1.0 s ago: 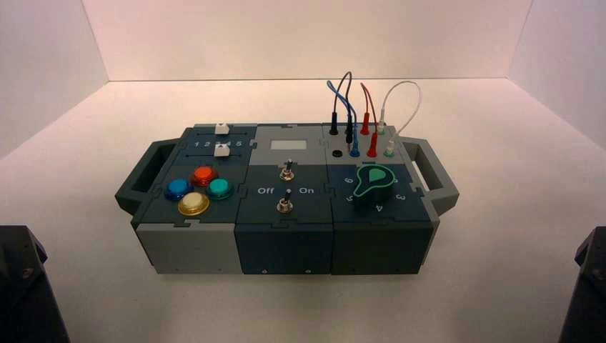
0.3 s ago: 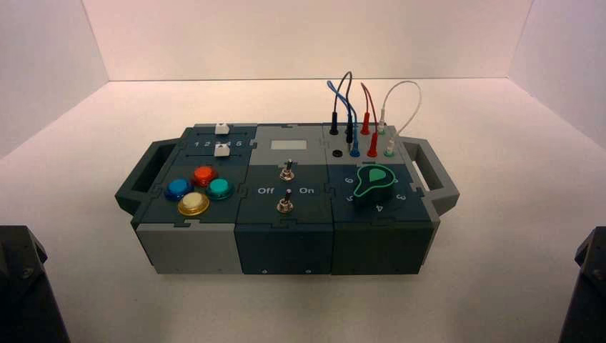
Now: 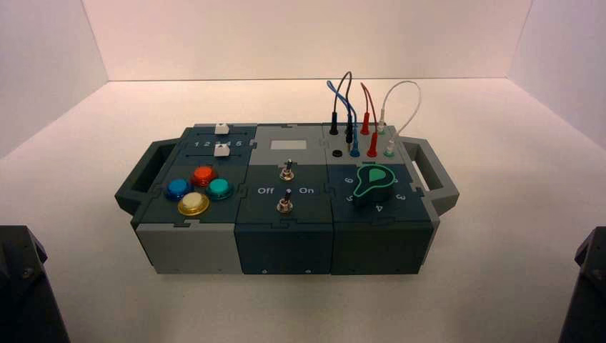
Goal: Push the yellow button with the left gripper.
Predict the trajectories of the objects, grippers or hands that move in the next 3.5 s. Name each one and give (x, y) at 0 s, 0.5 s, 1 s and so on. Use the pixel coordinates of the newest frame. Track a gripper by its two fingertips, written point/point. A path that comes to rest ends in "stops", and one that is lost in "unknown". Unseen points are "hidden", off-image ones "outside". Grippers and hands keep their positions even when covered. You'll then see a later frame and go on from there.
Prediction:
robot's left gripper: outside (118, 36)/(118, 36) (156, 94)/(156, 94) (180, 135)/(180, 135) (183, 174)/(183, 174) (179, 196)/(180, 196) (187, 205)/(187, 205) (187, 216)/(187, 216)
robot's right gripper: outside (453, 15)/(453, 15) (409, 40)/(409, 40) (405, 38)/(406, 38) (406, 37)/(406, 37) (407, 31)/(408, 31) stops

